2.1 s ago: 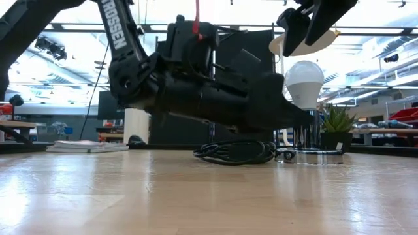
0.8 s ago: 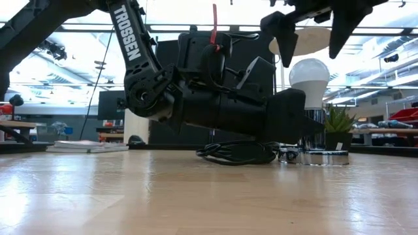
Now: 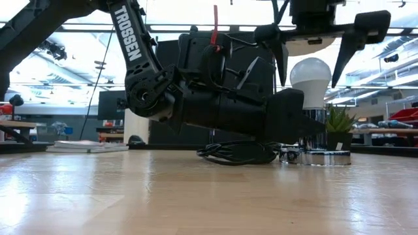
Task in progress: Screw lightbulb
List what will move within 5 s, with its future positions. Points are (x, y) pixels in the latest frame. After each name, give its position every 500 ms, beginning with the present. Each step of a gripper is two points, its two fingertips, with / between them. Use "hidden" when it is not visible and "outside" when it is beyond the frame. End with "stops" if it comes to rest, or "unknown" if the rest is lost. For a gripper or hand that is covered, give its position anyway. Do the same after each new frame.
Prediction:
robot's right gripper: (333, 86)/(284, 85) (347, 84)/(291, 83) (350, 91)/(293, 91) (337, 94)/(295, 93) (337, 93)/(296, 93) (336, 91)/(297, 95) (327, 92)/(299, 97) (316, 93)/(301, 98) (306, 92)/(310, 100) (294, 93)/(318, 100) (294, 91)/(315, 101)

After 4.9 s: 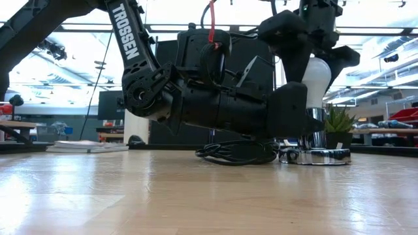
robot's right gripper: (293, 93)/(316, 101) (303, 92)/(318, 102) (327, 94)/(299, 101) (330, 96)/(283, 97) (341, 97)/(287, 96) (334, 100)/(285, 94) (329, 100)/(281, 94) (329, 99)/(286, 93) (327, 98)/(290, 94) (333, 93)/(293, 95) (323, 92)/(296, 97)

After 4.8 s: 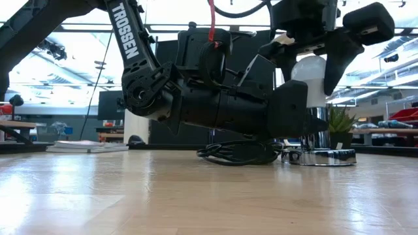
white lightbulb: (312, 80) (310, 82) (310, 82) (310, 82) (309, 82) (306, 83) stops
chrome lamp base: (317, 142) (314, 142) (311, 142) stops
robot's right gripper: (330, 92)/(295, 97) (314, 91)/(298, 98) (304, 93)/(307, 100) (297, 93)/(313, 100) (301, 92)/(318, 101) (307, 95)/(313, 103) (323, 83)/(316, 101) (364, 62)/(348, 95) (374, 89)/(343, 99) (348, 87)/(332, 103) (311, 103)/(302, 111)

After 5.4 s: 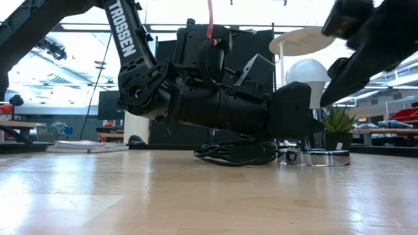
white lightbulb: (308, 82) (303, 85) (307, 84) (314, 81) (323, 76) (330, 71) stops
chrome lamp base: (313, 142) (309, 143) (311, 143) (318, 143) (326, 143) (333, 143) stops
robot's left gripper: (303, 131)/(317, 130) (301, 131)/(315, 130) (301, 131)/(316, 130) (311, 131)/(325, 131) (319, 130)/(332, 130) (327, 129)/(339, 130) (328, 129)/(340, 130) (328, 129)/(340, 130) (327, 128)/(339, 128) (325, 124)/(338, 124) (323, 123)/(336, 123)
robot's right gripper: (340, 85)/(320, 103) (317, 91)/(308, 101) (357, 95)/(333, 110) (350, 81)/(323, 90) (352, 87)/(303, 94) (362, 86)/(299, 88) (365, 83)/(299, 82) (364, 93)/(314, 94) (353, 90)/(307, 96) (348, 96)/(318, 106) (326, 97)/(325, 108)

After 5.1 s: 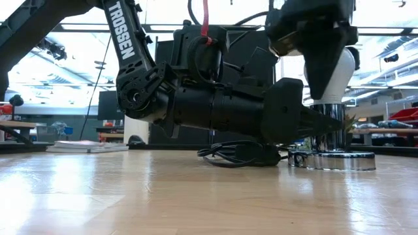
robot's right gripper: (319, 99)/(328, 108) (315, 100)/(333, 108) (310, 84)/(324, 99) (330, 84)/(306, 99) (356, 88)/(292, 94) (353, 97)/(294, 96) (346, 109)/(302, 109) (346, 108)/(305, 112) (328, 107)/(321, 113) (314, 108)/(326, 113) (319, 93)/(315, 103)

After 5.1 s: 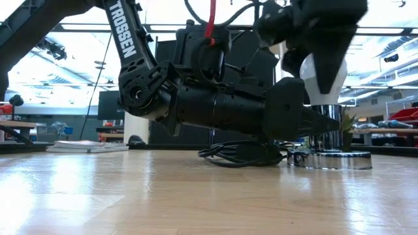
robot's right gripper: (324, 92)/(307, 104) (354, 100)/(294, 105) (348, 108)/(307, 111) (312, 107)/(308, 115) (302, 107)/(307, 116) (335, 90)/(288, 103) (349, 98)/(288, 100) (342, 108)/(300, 109) (338, 108)/(298, 111) (326, 106)/(309, 113) (308, 103)/(315, 110)

